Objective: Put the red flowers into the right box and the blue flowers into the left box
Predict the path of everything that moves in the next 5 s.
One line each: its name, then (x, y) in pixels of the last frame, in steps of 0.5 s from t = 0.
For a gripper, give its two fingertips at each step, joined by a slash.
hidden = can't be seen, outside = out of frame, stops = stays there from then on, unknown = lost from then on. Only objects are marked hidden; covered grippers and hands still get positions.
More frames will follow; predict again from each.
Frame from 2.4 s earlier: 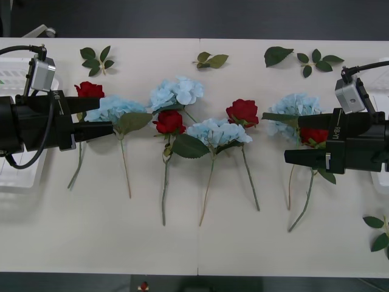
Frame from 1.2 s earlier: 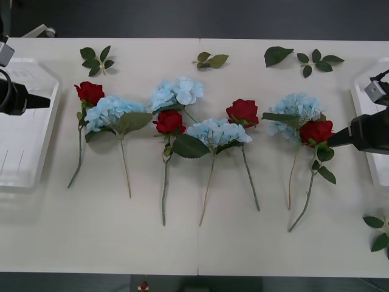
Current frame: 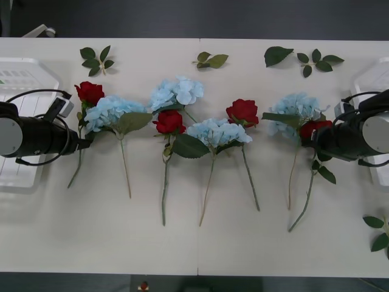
red rose: (85, 123) (85, 123) (85, 123) (84, 123) (84, 108) (57, 93) (117, 110) (170, 102) (196, 79) (209, 64) (217, 61)
red rose: (315, 160) (312, 159) (314, 156) (348, 148) (384, 85) hidden hidden hidden hidden hidden hidden
robot's left gripper: (88, 143)/(64, 131) (97, 133)/(71, 121) (95, 128)/(70, 119) (86, 125)/(84, 124) (83, 113)/(83, 113) (65, 104)/(65, 104) (120, 124)/(120, 123) (181, 129)/(181, 129) (206, 93)/(206, 93) (225, 81)/(224, 81) (236, 65)/(236, 65)
robot's right gripper: (304, 144)/(333, 153) (300, 146)/(317, 150) (308, 146)/(309, 147) (333, 140)/(334, 140) outside outside outside outside (375, 99)/outside (333, 148)/(338, 129) (275, 180)/(283, 156)

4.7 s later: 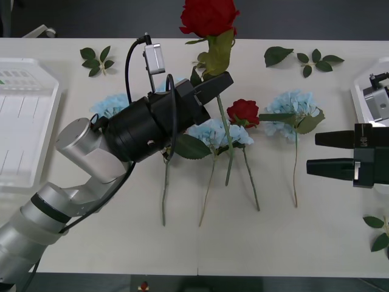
red rose: (214, 61) (219, 61) (225, 60) (226, 61) (225, 61) hidden hidden hidden hidden hidden hidden
robot's left gripper: (229, 75)/(229, 75) (237, 64)/(236, 64) (242, 71)/(242, 71) (242, 71)/(242, 71) (231, 78)/(225, 77) (139, 126)/(141, 117) (86, 131)/(79, 122) (105, 129)/(88, 120) (119, 127)/(96, 119) (116, 138)/(91, 132) (125, 145)/(100, 138)
robot's right gripper: (308, 163)/(315, 140) (254, 172)/(265, 148) (224, 156)/(238, 136) (225, 146)/(229, 140) (227, 143)/(227, 143) (265, 122)/(265, 121) (355, 107)/(356, 107) outside outside outside outside

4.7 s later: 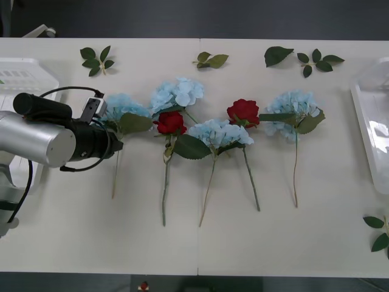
blue hydrangea: (120, 128) (120, 128) (120, 128) (116, 122) (111, 116) (18, 58) hidden hidden (5, 117) stops
blue hydrangea: (294, 128) (294, 128) (294, 128) (294, 128) (294, 128) (293, 128) (297, 118) (311, 97) (309, 80) (263, 75) (225, 74)
robot's left gripper: (121, 145)/(95, 139) (126, 145)/(101, 139) (133, 140)/(109, 135) (121, 135)/(121, 134) (110, 125)/(110, 125) (10, 75)/(9, 75) outside outside (16, 115)/outside (100, 113)/(89, 102) (147, 174)/(145, 153)
robot's right gripper: outside outside (331, 129)/(362, 134) (283, 132)/(315, 132) (271, 142)/(301, 143) (283, 143)/(291, 143) (292, 133)/(293, 133) (302, 106)/(303, 106) (303, 112)/(303, 112) (229, 110)/(229, 110) (210, 104)/(210, 104)

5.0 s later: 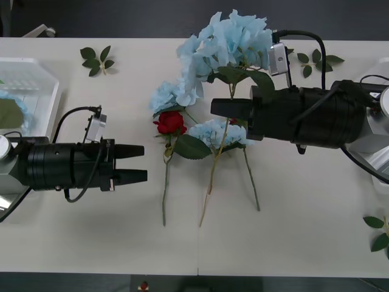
blue hydrangea: (225, 74) (218, 76) (208, 77) (186, 70) (165, 63) (100, 51) (23, 41) (4, 58) (4, 71) (18, 98) (22, 105)
robot's left gripper: (147, 174)/(145, 153) (197, 192)/(195, 170) (221, 169)/(218, 154) (229, 159)/(228, 159) (209, 154)/(209, 154) (114, 126)/(114, 126) outside outside outside outside (22, 145)/outside
robot's right gripper: (210, 104)/(210, 104) (201, 108)/(201, 108) (199, 109)/(199, 109) (199, 107)/(199, 107) (196, 109)/(201, 103) (222, 126)/(237, 122) (248, 133)/(278, 139) (249, 129)/(280, 136) (239, 130)/(269, 136) (232, 135)/(256, 141) (243, 137)/(244, 137)

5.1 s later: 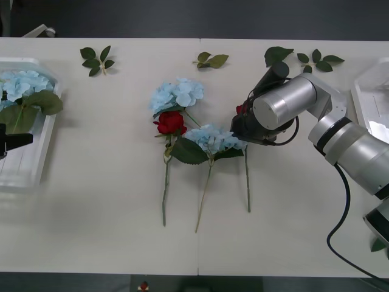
red rose: (249, 140) hidden hidden hidden hidden (388, 97) hidden hidden hidden hidden (388, 99)
red rose: (169, 151) (169, 151) (169, 151) (169, 151) (169, 151) (169, 152) (168, 152) (162, 149) (108, 140) (137, 99) (170, 92)
robot's left gripper: (30, 137)/(7, 129) (95, 107)/(74, 98) (140, 130)/(119, 121) (157, 148)/(136, 137) (167, 149)/(145, 137) (173, 154)/(152, 141) (172, 153)/(161, 146) (161, 150)/(161, 150) (107, 141)/(107, 141) (139, 106)/(139, 106) (175, 104)/(175, 103)
robot's right gripper: (243, 137)/(243, 137) (282, 123)/(282, 123) outside outside outside outside (340, 123)/(376, 124) (287, 148)/(320, 153) (241, 161)/(273, 160) (245, 138)/(265, 131) (255, 157)/(262, 132)

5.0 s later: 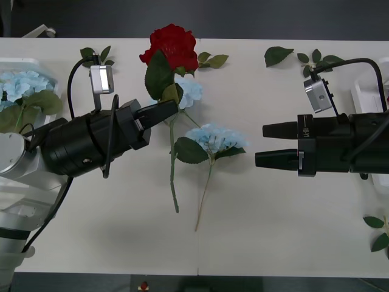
red rose: (170, 92) (201, 73) (207, 75) (213, 77) (213, 77) (212, 78) (257, 67) (328, 50) (384, 38) hidden hidden
robot's left gripper: (175, 104)/(175, 103) (207, 84)/(207, 84) (213, 84)/(213, 84) (219, 87)/(219, 87) (219, 87)/(219, 87) (213, 94)/(208, 92) (149, 136)/(150, 126) (103, 135)/(98, 136) (138, 125)/(116, 132) (178, 112)/(153, 117) (186, 109)/(161, 117)
robot's right gripper: (255, 157)/(262, 132) (241, 185)/(245, 157) (216, 173)/(224, 151) (191, 163)/(202, 146) (189, 160)/(195, 152) (191, 154)/(192, 154) (213, 137)/(213, 137) (325, 114)/(325, 114) outside outside outside

